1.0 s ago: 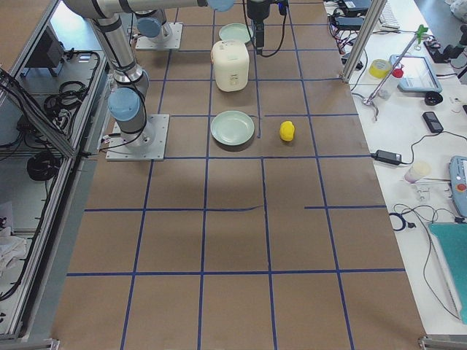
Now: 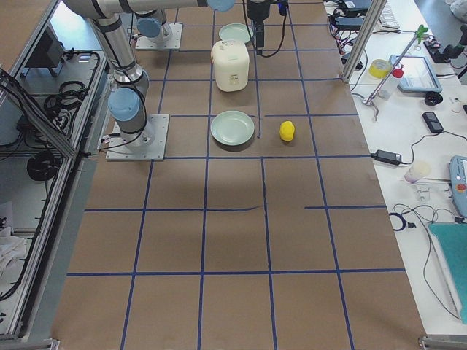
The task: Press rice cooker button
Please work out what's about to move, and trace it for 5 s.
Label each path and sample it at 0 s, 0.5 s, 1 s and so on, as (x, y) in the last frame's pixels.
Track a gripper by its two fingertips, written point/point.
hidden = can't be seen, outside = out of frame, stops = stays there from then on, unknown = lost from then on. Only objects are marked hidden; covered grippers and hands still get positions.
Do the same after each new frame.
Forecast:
cream rice cooker lid: (230, 51) (230, 51) (230, 51) (230, 51) (230, 51) (230, 51) (230, 51) (230, 51) (230, 48) (229, 43) (228, 38)
black robot gripper: (259, 54)/(260, 54) (258, 55)/(260, 55) (254, 55)/(255, 55) (243, 55)/(245, 55) (237, 55)/(238, 55) (234, 56)/(235, 56) (233, 58)/(235, 58) (232, 59)/(234, 59) (236, 58)/(237, 58) (242, 54)/(243, 54) (248, 51)/(250, 51)

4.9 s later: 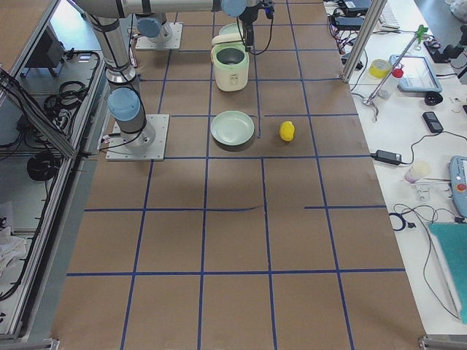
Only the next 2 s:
cream rice cooker lid: (228, 39) (228, 30) (227, 25) stops
black robot gripper: (247, 51)/(249, 51) (256, 51)/(258, 51) (263, 52)/(264, 52) (266, 51)/(267, 51) (267, 50)/(269, 50)

